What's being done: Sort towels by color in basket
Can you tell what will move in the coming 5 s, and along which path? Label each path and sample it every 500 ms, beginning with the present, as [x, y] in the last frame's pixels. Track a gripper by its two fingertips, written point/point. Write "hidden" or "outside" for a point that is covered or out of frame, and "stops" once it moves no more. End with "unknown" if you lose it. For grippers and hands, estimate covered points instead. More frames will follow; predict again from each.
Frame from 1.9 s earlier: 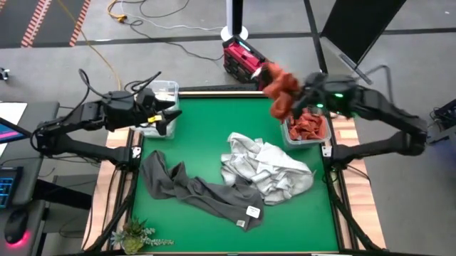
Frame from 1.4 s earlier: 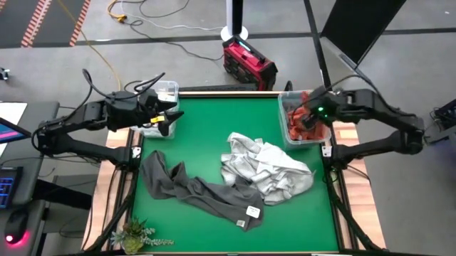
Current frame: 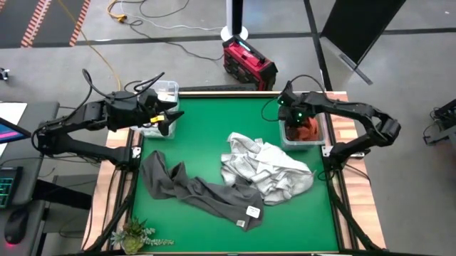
robot's left gripper: [177, 105]/[183, 112] [176, 106]/[183, 114] [177, 107]/[183, 115] [179, 111]/[184, 119] [191, 110]/[196, 118] [251, 107]/[256, 117] [285, 108]/[289, 119] [297, 108]/[301, 119] [297, 114]/[297, 114] [293, 117]/[296, 122] [283, 113]/[288, 126]
robot's right gripper: [293, 127]/[293, 126] [291, 129]/[292, 124] [297, 120]/[303, 110] [308, 112]/[316, 102] [301, 104]/[312, 97] [301, 105]/[313, 101] [303, 100]/[315, 99] [298, 105]/[310, 104] [301, 98]/[312, 97] [305, 114]/[315, 107] [307, 115]/[316, 107]

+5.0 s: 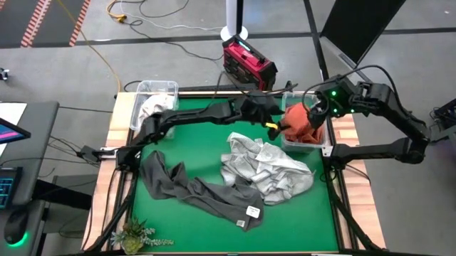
white towel: [282, 171] [282, 171] [282, 171] [282, 171] [282, 171] [282, 171] [282, 171] [282, 171] [282, 171] [265, 160] [243, 138]
light gray towel: [249, 164] [249, 164] [249, 164] [249, 164] [249, 164] [249, 164] [249, 164] [249, 164] [249, 164] [243, 160] [237, 156]
robot's left gripper: [283, 113]/[288, 126] [258, 92]/[265, 107] [234, 77]/[242, 93] [209, 71]/[218, 88] [203, 84]/[210, 100] [212, 123]/[213, 139] [200, 153]/[200, 168] [190, 141]/[194, 155] [188, 137]/[193, 150] [190, 119]/[197, 135] [214, 112]/[220, 126]
robot's right gripper: [307, 115]/[316, 107] [298, 124]/[304, 113] [294, 130]/[299, 120] [301, 126]/[304, 118] [297, 110]/[303, 102] [266, 141]/[270, 133] [267, 166]/[269, 154] [270, 151]/[271, 137] [271, 156]/[271, 152] [249, 135]/[249, 135] [241, 96]/[241, 96]

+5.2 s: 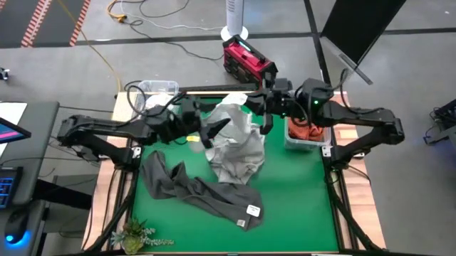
white towel: [236, 128] [223, 109] [210, 91] [197, 78] [179, 87] [161, 95] [160, 105] [164, 107] [162, 107] stops
robot's left gripper: [224, 103]/[230, 119] [242, 111]/[246, 123] [233, 91]/[233, 91] [176, 56]/[176, 56] [145, 61]/[145, 61] [151, 79]/[151, 79] [146, 96]/[146, 96] [159, 100]/[159, 100] [161, 106]/[161, 106] [166, 118]/[167, 117] [163, 113]/[165, 110]
robot's right gripper: [237, 95]/[237, 95] [248, 79]/[248, 79] [248, 91]/[247, 86] [254, 103]/[256, 90] [251, 104]/[254, 92] [251, 107]/[254, 95] [251, 108]/[254, 96] [251, 109]/[254, 96] [251, 116]/[254, 102] [251, 115]/[254, 101] [252, 121]/[254, 107]

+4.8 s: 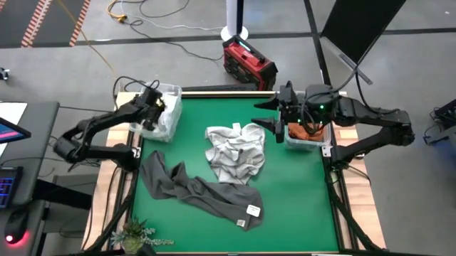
robot's left gripper: [167, 115]/[168, 114] [159, 111]/[164, 105] [160, 111]/[166, 108] [156, 100]/[162, 99] [144, 88]/[153, 86] [159, 80]/[164, 75] [170, 95]/[177, 88] [172, 104]/[180, 98] [165, 88]/[172, 82] [178, 104]/[180, 96] [169, 114]/[170, 107]
robot's right gripper: [251, 119]/[254, 106] [252, 121]/[254, 106] [252, 120]/[254, 106] [252, 116]/[255, 102] [252, 114]/[255, 100] [252, 109]/[256, 95] [251, 113]/[255, 99] stops

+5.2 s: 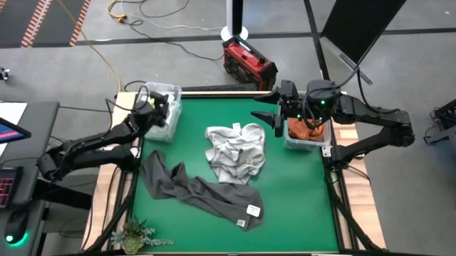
dark gray towel: [202, 191] [202, 191] [202, 191] [202, 191] [202, 191] [202, 191] [202, 191] [201, 191] [200, 191] [199, 186] [220, 162]
robot's left gripper: [168, 102]/[168, 95] [165, 110]/[166, 102] [162, 87]/[163, 81] [166, 110]/[170, 103] [154, 74]/[159, 70] [174, 94]/[181, 97] [182, 126]/[185, 135] [182, 134]/[185, 144] [170, 111]/[174, 120] [168, 114]/[173, 121] [168, 108]/[173, 116]
robot's right gripper: [251, 113]/[255, 99] [251, 113]/[255, 99] [251, 113]/[255, 99] [251, 113]/[255, 99] [251, 111]/[255, 97] [235, 114]/[240, 103] [232, 161]/[236, 148] [231, 191]/[230, 176] [224, 210]/[221, 196] [226, 196]/[226, 193] [220, 164]/[220, 163]

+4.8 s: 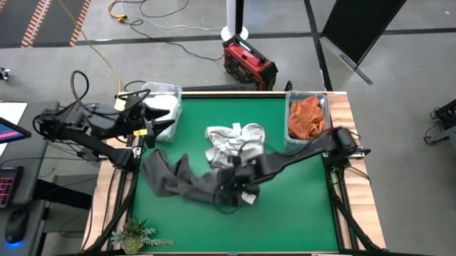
orange towel: [306, 116] [306, 116] [306, 116] [306, 116] [306, 116] [306, 117] [306, 120] [305, 120] [304, 122] [301, 124] [295, 127]
dark gray towel: [198, 181] [245, 140] [289, 100] [313, 87] [318, 91] [311, 104] [307, 118] [310, 119] [304, 118] [299, 119] [291, 121]
clear plastic basket with orange towels: [307, 120] [307, 120] [307, 120] [307, 120] [307, 120] [307, 120] [307, 120] [306, 120] [305, 121] [301, 122] [294, 125]
robot's left gripper: [170, 112]/[174, 120] [165, 104]/[170, 113] [160, 101]/[166, 109] [154, 95]/[159, 103] [156, 94]/[162, 101] [164, 92]/[171, 100] [163, 89]/[169, 97] [165, 90]/[171, 98] [164, 90]/[171, 98] [159, 85]/[168, 92] [154, 82]/[164, 89]
robot's right gripper: [222, 186]/[222, 185] [248, 122]/[248, 121] [319, 59]/[320, 58] [341, 55]/[342, 55] [352, 49]/[354, 48] [327, 71]/[328, 71] [314, 110]/[314, 110] [318, 107]/[318, 106] [307, 114]/[307, 113] [289, 127]/[289, 126] [285, 127]/[285, 127]

